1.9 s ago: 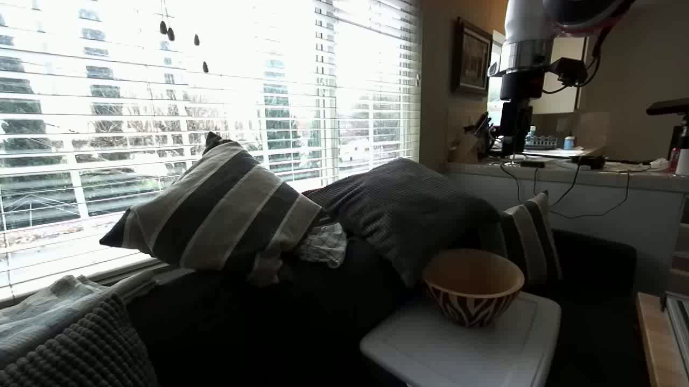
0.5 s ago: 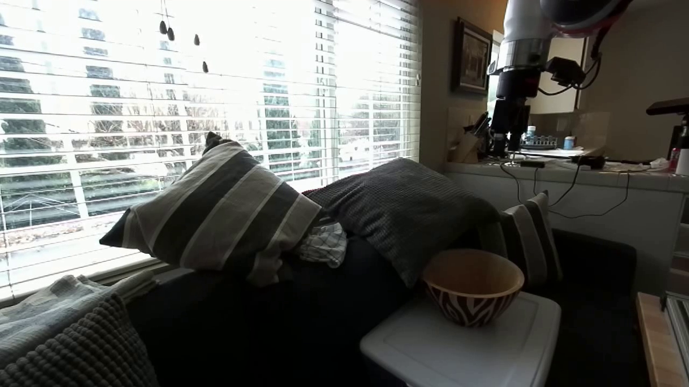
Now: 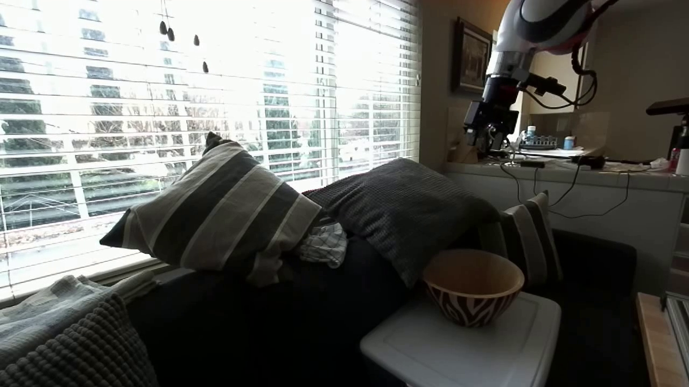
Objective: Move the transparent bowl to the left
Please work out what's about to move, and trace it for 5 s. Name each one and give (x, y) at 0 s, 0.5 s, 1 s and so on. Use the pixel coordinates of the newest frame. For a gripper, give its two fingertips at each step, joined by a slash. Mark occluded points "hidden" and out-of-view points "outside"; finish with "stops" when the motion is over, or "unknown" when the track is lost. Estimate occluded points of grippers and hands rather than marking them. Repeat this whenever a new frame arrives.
gripper: (495, 150)/(472, 147) (501, 171)/(475, 166) (510, 196)/(483, 188) (510, 217)/(486, 206) (517, 230)/(492, 221) (516, 231)/(492, 222) (525, 251)/(500, 243) (522, 268)/(497, 260) (524, 284)/(499, 277) (523, 286)/(498, 279) (515, 293)/(490, 285)

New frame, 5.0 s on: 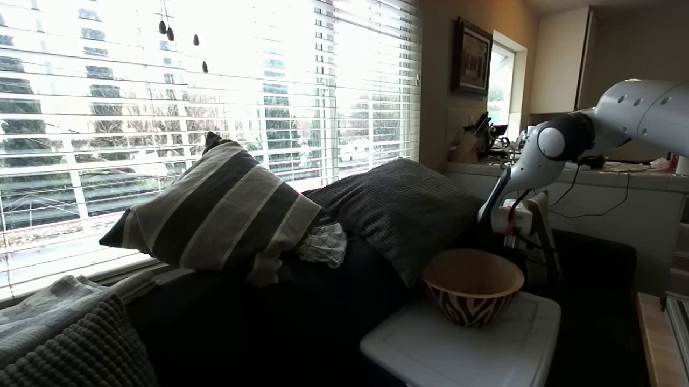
wooden bowl with zebra pattern: (473, 286) (473, 286) (472, 288) (466, 295) (455, 304) (441, 316) (430, 325) (428, 327) (425, 330) (415, 338) (398, 352)
clear plastic bin with white lid: (466, 353) (466, 353) (465, 356) (460, 362) (449, 370) (435, 378) (425, 382) (424, 383) (421, 383) (414, 385) (401, 386)
small dark green item: hidden hidden hidden hidden hidden hidden (434, 349) (433, 350) (429, 354) (420, 364) (405, 379)
gripper: (515, 293)/(490, 285) (516, 305)/(491, 297) (521, 314)/(495, 307) (524, 328)/(496, 321) (516, 341)/(487, 333) (506, 354)/(476, 345) (499, 366)/(468, 357) (499, 367)/(468, 357) (498, 366)/(467, 357) (489, 377)/(458, 366) outside/(446, 383)

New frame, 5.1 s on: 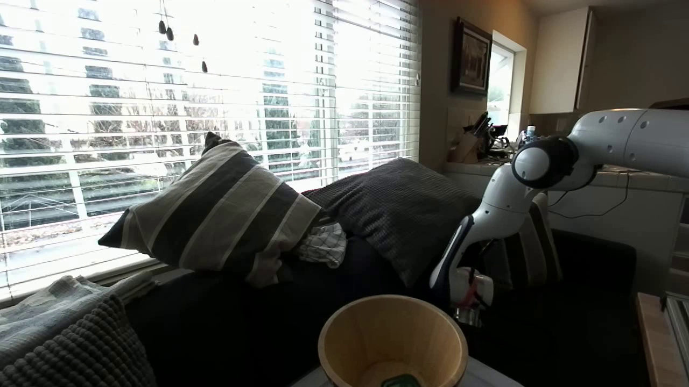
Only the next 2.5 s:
gripper: outside outside (473, 370)/(444, 360) (491, 337)/(463, 329) (509, 328)/(481, 330) (520, 296)/(499, 308)

